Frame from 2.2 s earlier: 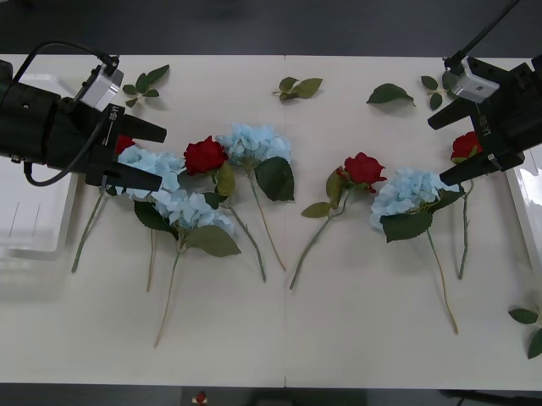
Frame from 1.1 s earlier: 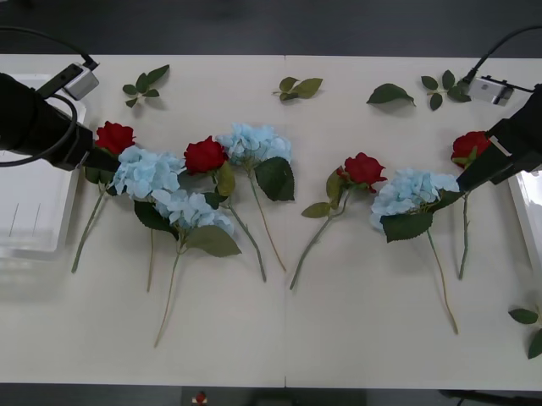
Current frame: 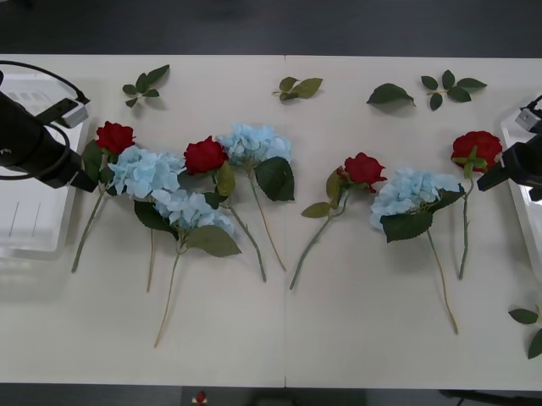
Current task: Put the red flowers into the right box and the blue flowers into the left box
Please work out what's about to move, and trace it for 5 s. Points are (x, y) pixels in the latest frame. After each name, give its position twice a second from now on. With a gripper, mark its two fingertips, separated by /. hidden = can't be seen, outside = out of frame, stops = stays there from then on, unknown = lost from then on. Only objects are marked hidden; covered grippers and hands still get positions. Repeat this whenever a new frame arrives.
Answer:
red rose: (103, 179) (103, 179) (103, 179) (103, 179) (103, 179) (103, 179) (104, 180) (107, 179) (107, 147) (106, 116) (135, 91)
red rose: (473, 184) (473, 184) (473, 184) (473, 184) (473, 184) (473, 184) (472, 184) (470, 175) (504, 140) (538, 106) hidden
robot's left gripper: (92, 186)/(57, 166) (96, 191)/(62, 171) (109, 207)/(78, 185) (118, 214)/(87, 194) (119, 211)/(88, 191) (129, 217)/(98, 199) (130, 221)/(98, 203) (120, 216)/(110, 211) (120, 209)/(119, 209) (96, 150)/(96, 150) (128, 145)/(128, 145)
robot's right gripper: (482, 187)/(528, 197) (466, 194)/(509, 203) (465, 204)/(507, 209) (445, 199)/(485, 204) (448, 206)/(488, 209) (440, 207)/(480, 210) (456, 207)/(467, 208) (461, 203)/(462, 203) (475, 190)/(476, 190) outside outside

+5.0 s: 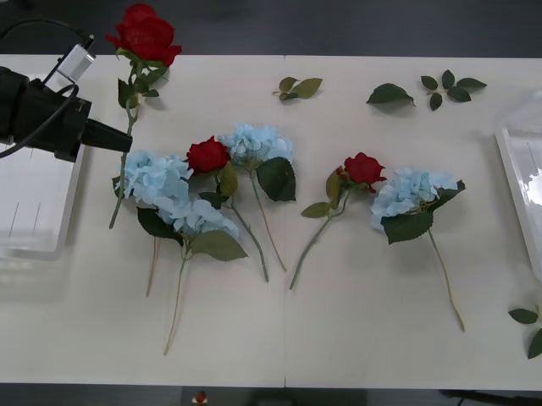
red rose: (137, 89) (167, 69) (217, 73) (283, 86) (302, 87) (309, 85) stops
robot's left gripper: (130, 144)/(130, 144) (160, 122)/(160, 121) (209, 126)/(209, 126) (278, 150)/(278, 149) (301, 150)/(301, 150) stops
robot's right gripper: outside outside outside outside (475, 133)/(503, 130) (435, 139)/(445, 124) (394, 184)/(400, 165) (351, 197)/(355, 179) (290, 213)/(303, 205) (253, 210)/(273, 203) (240, 197)/(251, 196)

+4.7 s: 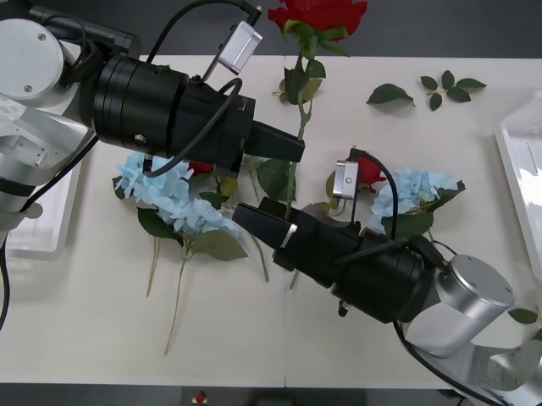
red rose: (309, 85) (309, 85) (303, 88) (324, 82) (410, 86) (497, 90) hidden hidden hidden hidden (537, 171)
robot's left gripper: (301, 150)/(301, 150) (301, 150)/(301, 150) (302, 154)/(300, 146) (305, 164)/(298, 139) (289, 155)/(280, 131) (177, 185)/(163, 163) (117, 221)/(93, 200) (112, 240)/(78, 227) (138, 249)/(102, 236) (155, 244)/(116, 231) (156, 230)/(117, 218)
robot's right gripper: (235, 205)/(257, 200) (244, 196)/(247, 196) (245, 196)/(246, 196) (264, 188)/(264, 187) (363, 188)/(363, 188) (484, 171)/(485, 171) outside outside outside outside outside

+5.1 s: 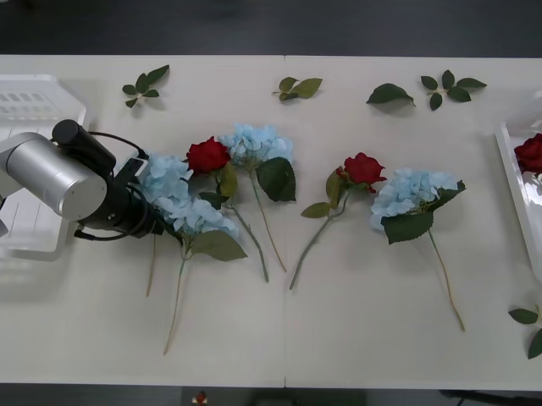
blue hydrangea: (154, 197) (154, 197) (154, 196) (154, 194) (155, 189) (154, 178) (141, 143) (94, 98) (36, 87) (5, 107) (14, 136)
blue hydrangea: (417, 220) (417, 220) (417, 220) (417, 220) (417, 220) (417, 220) (411, 224) (408, 195) (402, 133) (369, 99) (321, 72)
robot's left gripper: (160, 229)/(121, 218) (160, 240)/(122, 226) (160, 237)/(124, 223) (143, 230)/(139, 228) (141, 227)/(140, 227) (139, 215)/(139, 215) (123, 186)/(123, 186) (76, 148)/(75, 148) (3, 130)/(2, 130) outside outside
robot's right gripper: outside (508, 196)/outside (453, 226)/(488, 212) (420, 243)/(450, 227) (422, 240)/(453, 226) (409, 239)/(431, 230) (417, 237)/(417, 237) (420, 207)/(421, 207) (406, 153)/(406, 153) (367, 129)/(368, 129) (323, 88)/(323, 88)

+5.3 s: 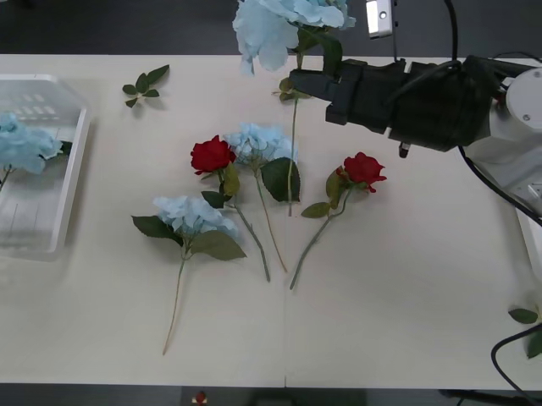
blue hydrangea: (292, 55) (255, 57) (226, 58) (228, 52) (230, 45) (231, 43) (232, 40) (233, 37) (199, 24) (90, 14) (3, 47)
robot's left gripper: outside outside (13, 155)/outside (87, 176)/(98, 157) (186, 182)/(194, 161) (242, 193)/(241, 180) (242, 186)/(242, 186) (242, 185)/(242, 184) (227, 166)/(227, 166) (101, 141)/(101, 140) outside
robot's right gripper: (289, 74)/(290, 74) (231, 81)/(231, 81) (224, 71)/(224, 71) (224, 66)/(224, 66) (224, 64)/(224, 64) (225, 62)/(225, 63) (225, 62)/(225, 62) (227, 60)/(239, 63) (236, 63)/(260, 62) (261, 58)/(279, 74) (280, 121)/(313, 152)

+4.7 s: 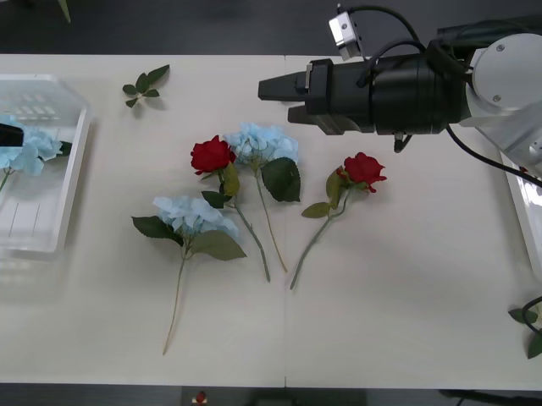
blue hydrangea: (34, 13) (3, 60) (4, 93) (9, 116) (19, 125) (27, 129) stops
red rose: (341, 203) (341, 203) (341, 203) (341, 203) (341, 203) (342, 204) (342, 207) (337, 205) (343, 195) (376, 200) (374, 200)
robot's left gripper: (26, 137)/(25, 137) outside outside outside outside outside (27, 203)/outside (115, 254)/(71, 245) (167, 294)/(121, 281) (196, 301)/(154, 284) (207, 293)/(165, 280)
robot's right gripper: (260, 86)/(285, 109) (300, 145)/(338, 176) (327, 178)/(367, 208) (326, 183)/(363, 210) (328, 195)/(363, 220) (319, 204)/(355, 227) (330, 212)/(345, 223) (336, 216)/(337, 216) (346, 205)/(347, 205) (414, 199)/(416, 199) (403, 199)/(444, 195)

